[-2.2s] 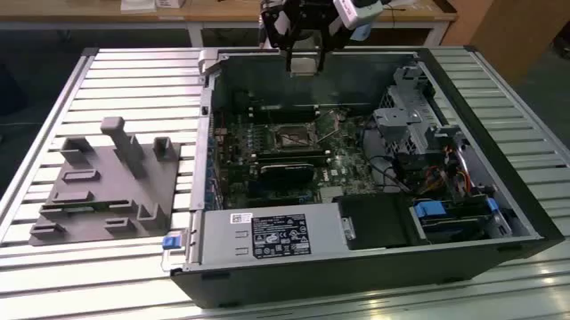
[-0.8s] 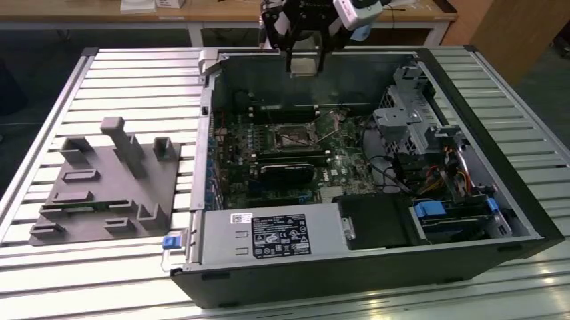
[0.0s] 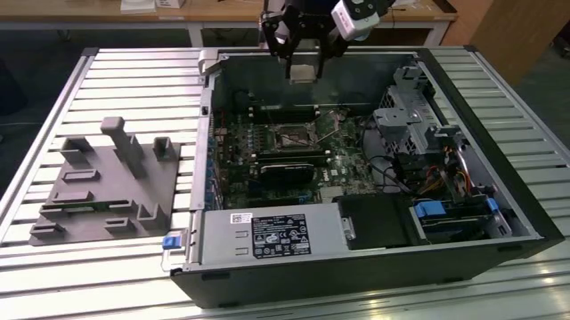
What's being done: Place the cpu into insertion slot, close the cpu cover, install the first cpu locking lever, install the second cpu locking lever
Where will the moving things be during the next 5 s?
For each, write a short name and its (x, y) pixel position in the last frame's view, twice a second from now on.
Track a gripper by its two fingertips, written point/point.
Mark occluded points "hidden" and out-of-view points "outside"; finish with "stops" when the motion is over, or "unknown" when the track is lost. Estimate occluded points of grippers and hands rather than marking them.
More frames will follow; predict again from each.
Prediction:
square silver cpu: (302, 74) (301, 78) (301, 81) (301, 85) (300, 89) (300, 92) (300, 95) (299, 99) (299, 102) (299, 106) (299, 109)
gripper: (315, 84)/(290, 85) (315, 88)/(289, 89) (314, 92)/(289, 92) (314, 95)/(289, 96) (313, 99)/(289, 99) (312, 102)/(288, 102) (312, 104)/(288, 105) (311, 107)/(288, 108) (311, 110)/(288, 111) (311, 113)/(288, 114) (311, 116)/(288, 117)

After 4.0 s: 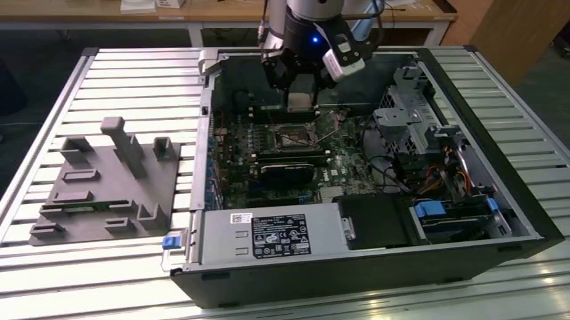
square silver cpu: (299, 102) (299, 106) (299, 109) (299, 112) (299, 116) (299, 118) stops
gripper: (311, 110)/(288, 111) (311, 113)/(288, 114) (311, 116)/(288, 117) (311, 119)/(289, 120) (311, 122)/(289, 123) (310, 125)/(288, 127) (310, 128)/(288, 128) (311, 129)/(289, 128) stops

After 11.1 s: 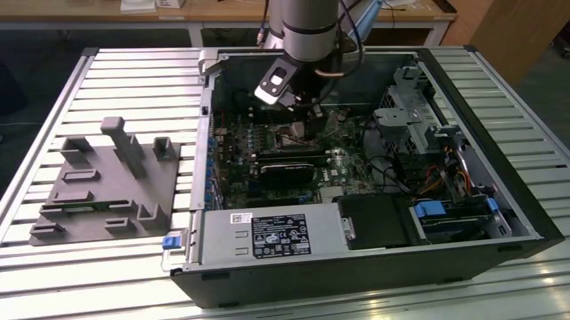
gripper: (310, 145)/(302, 129) (309, 146)/(303, 130) (308, 147)/(304, 130) (307, 146)/(304, 129) (306, 145)/(303, 129) (305, 145)/(302, 129) (304, 145)/(301, 129) (302, 145)/(298, 130) (301, 146)/(297, 131) stops

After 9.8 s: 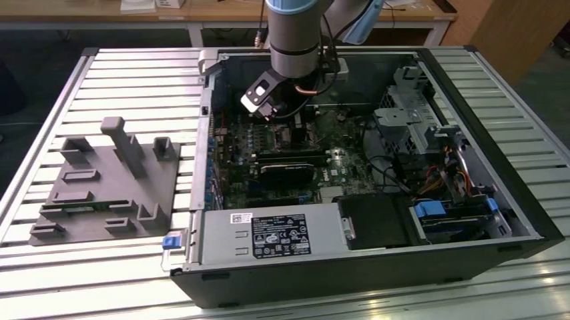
gripper: (297, 151)/(295, 135) (297, 152)/(294, 133) (297, 151)/(294, 133) (297, 149)/(295, 131) (298, 149)/(295, 130) (297, 148)/(295, 131) (297, 145)/(295, 135) (296, 142)/(296, 138) (296, 140)/(296, 140) stops

